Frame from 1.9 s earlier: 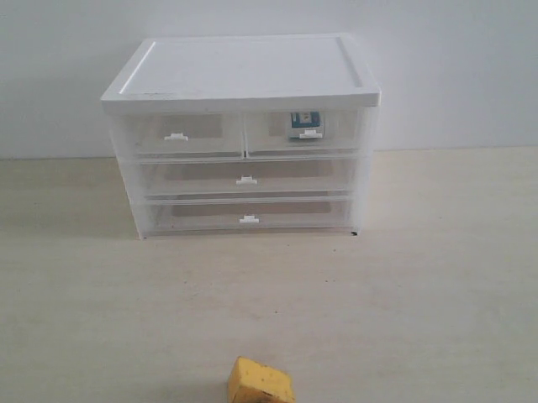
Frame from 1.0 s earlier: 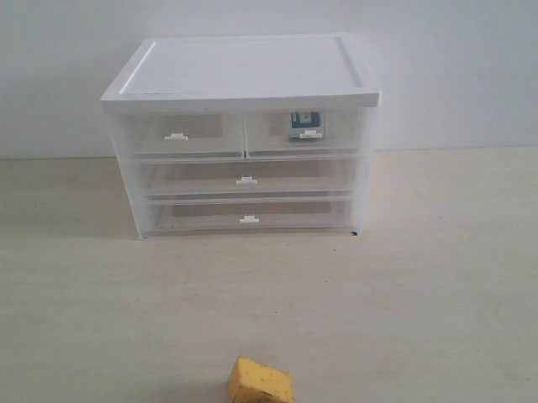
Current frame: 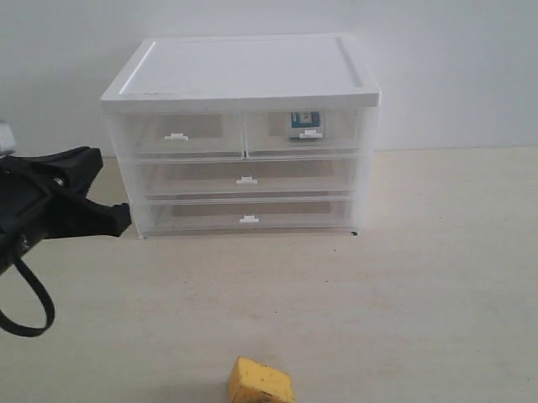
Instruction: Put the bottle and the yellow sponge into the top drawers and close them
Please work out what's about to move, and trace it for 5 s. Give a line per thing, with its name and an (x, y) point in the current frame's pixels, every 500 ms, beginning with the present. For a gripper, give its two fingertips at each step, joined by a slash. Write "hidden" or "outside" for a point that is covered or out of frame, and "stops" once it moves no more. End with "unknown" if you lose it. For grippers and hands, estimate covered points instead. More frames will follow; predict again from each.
robot's left gripper: (93, 156)/(97, 157) (126, 169)/(130, 170) (123, 158)/(179, 162) (139, 164)/(194, 169) (141, 143)/(195, 144) (144, 142)/(198, 142) (145, 139)/(198, 139) (166, 132)/(169, 132) (146, 147)/(163, 147) (142, 128)/(205, 133) (146, 133)/(206, 134)

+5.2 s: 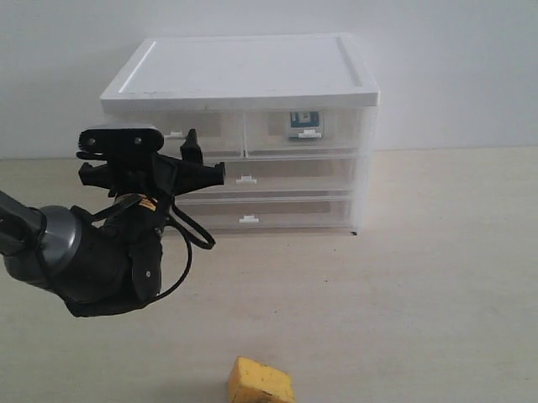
small clear plastic drawer: (182, 132) (175, 138) (168, 145) (167, 153) (167, 161) (168, 170) stops
robot's left gripper: (145, 133)/(195, 133) (162, 133)/(186, 134) (150, 156)/(175, 158) (152, 172)/(179, 173) (157, 186)/(186, 187) (145, 196)/(218, 201) (181, 212)/(209, 223) (294, 269)/(297, 273) outside outside (233, 380)/outside

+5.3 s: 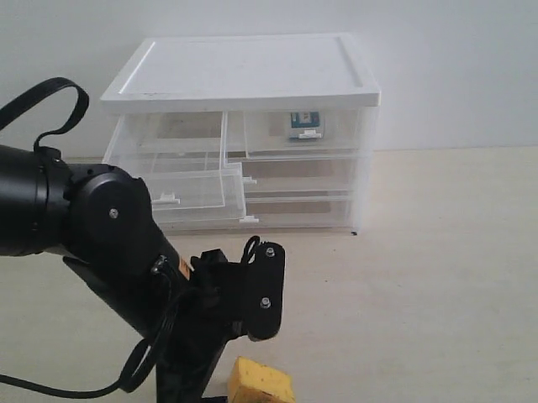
yellow sponge wedge: (260, 385) (260, 385) (261, 385) (262, 384) (272, 366) (240, 296) (182, 191) (156, 137) (168, 151) (168, 160) (167, 165)
robot's left gripper: (247, 337)/outside (247, 340)/outside (250, 340)/outside (252, 365)/(254, 400) (252, 364)/(254, 401) (277, 262)/(278, 307) (145, 118)/(147, 149) (150, 127)/(150, 152) (162, 141)/(162, 164) (160, 113)/(162, 149) (130, 129)/(130, 132)

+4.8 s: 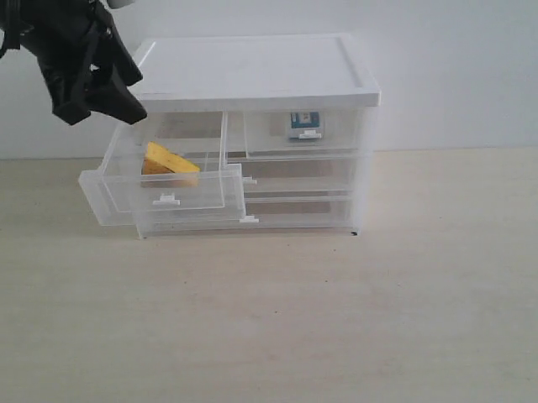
yellow sponge wedge: (167, 165) (167, 165) (168, 163) (169, 156) (170, 149) (171, 142) (172, 136) (172, 130) stops
small clear plastic drawer: (168, 171) (168, 171) (168, 168) (170, 160) (174, 152) (177, 144) (179, 137) (182, 132) stops
robot's left gripper: (138, 79)/(141, 115) (152, 193)/(152, 197) (159, 206)/(159, 209) (161, 190)/(162, 193) (167, 134)/(168, 136) (169, 149)/(169, 151) (179, 126)/(180, 129) (132, 130)/(134, 132) (26, 86)/(29, 87) outside outside

